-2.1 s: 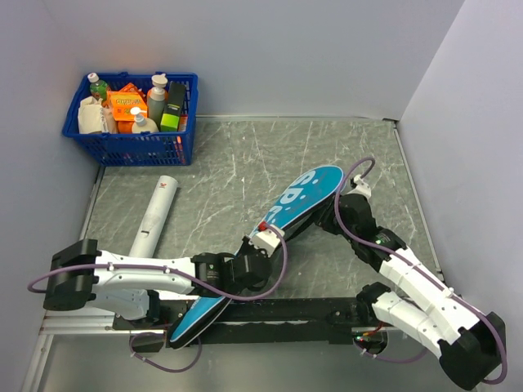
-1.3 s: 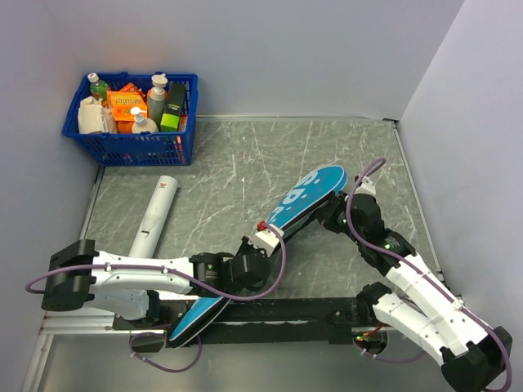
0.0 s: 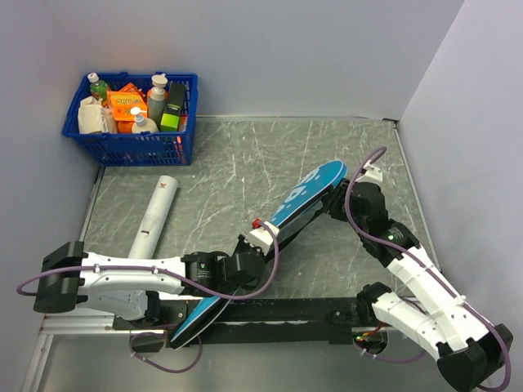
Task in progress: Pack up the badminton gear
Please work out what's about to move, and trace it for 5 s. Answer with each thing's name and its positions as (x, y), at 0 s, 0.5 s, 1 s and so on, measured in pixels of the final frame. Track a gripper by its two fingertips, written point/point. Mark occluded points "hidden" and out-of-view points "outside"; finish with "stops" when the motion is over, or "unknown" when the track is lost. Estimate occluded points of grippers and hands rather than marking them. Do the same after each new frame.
blue racket bag: (261, 248) (261, 249) (261, 249) (264, 248) (267, 246) (268, 246) (268, 245) (268, 245) (268, 245) (268, 243) (268, 240)
robot's right gripper: (324, 197)/(331, 199) (327, 195)/(332, 197) (327, 191)/(327, 191) (323, 210)/(328, 212) (332, 197)/(337, 200) (334, 204)/(338, 206) (334, 201)/(337, 203) (333, 202)/(335, 203) (336, 201)/(336, 201) (328, 207)/(328, 207) (308, 219)/(308, 219)

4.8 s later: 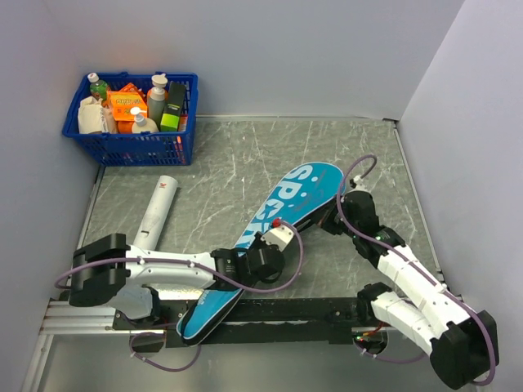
blue racket bag: (266, 239) (270, 240) (272, 241) (272, 241) (272, 241) (272, 241) (272, 241) (270, 242) (270, 242) (270, 236) (273, 230)
robot's right gripper: (311, 217)/(311, 217) (316, 215)/(322, 218) (337, 207)/(341, 210) (337, 198)/(341, 201) (335, 198)/(340, 201) (339, 198)/(343, 201) (339, 200)/(343, 202) (340, 200)/(342, 202) (341, 200)/(341, 200) (318, 213)/(318, 213) (289, 232)/(289, 232)

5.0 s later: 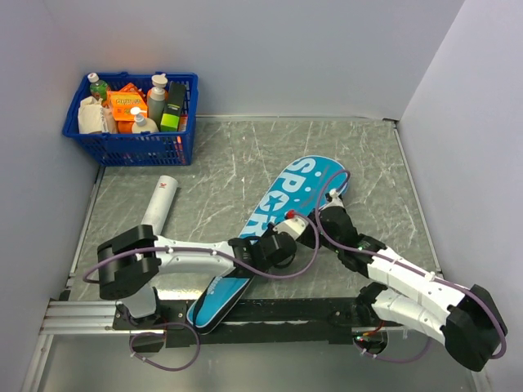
blue racket bag: (273, 229) (273, 228) (277, 225) (281, 223) (294, 212) (302, 205) (308, 200) (313, 195) (320, 193) (325, 190) (332, 190)
robot's left gripper: (276, 237)/(277, 238) (279, 224)/(300, 243) (248, 246)/(258, 253) (260, 247)/(266, 251) (273, 234)/(276, 235) (280, 225)/(282, 226) (270, 212)/(286, 220) (227, 237)/(247, 241) (232, 259)/(251, 262) (252, 257)/(255, 258) (252, 254)/(255, 255)
robot's right gripper: (288, 233)/(288, 233) (298, 236)/(298, 236) (304, 232)/(304, 232) (303, 237)/(303, 237) (284, 255)/(284, 255) (261, 278)/(261, 278) (256, 280)/(256, 280) (273, 272)/(273, 272) (278, 274)/(278, 274) (272, 277)/(272, 277) (258, 281)/(258, 281)

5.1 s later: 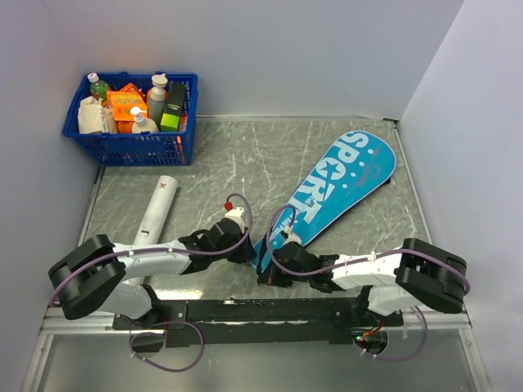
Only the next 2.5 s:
robot's left gripper: (252, 254)/(256, 255) (249, 252)/(251, 253) (223, 234)/(223, 234) (195, 199)/(217, 193) (175, 178)/(204, 172) unknown
robot's right gripper: (257, 280)/(257, 280) (244, 273)/(252, 274) (272, 242)/(295, 243) (309, 213)/(336, 219) (321, 186)/(349, 193) unknown

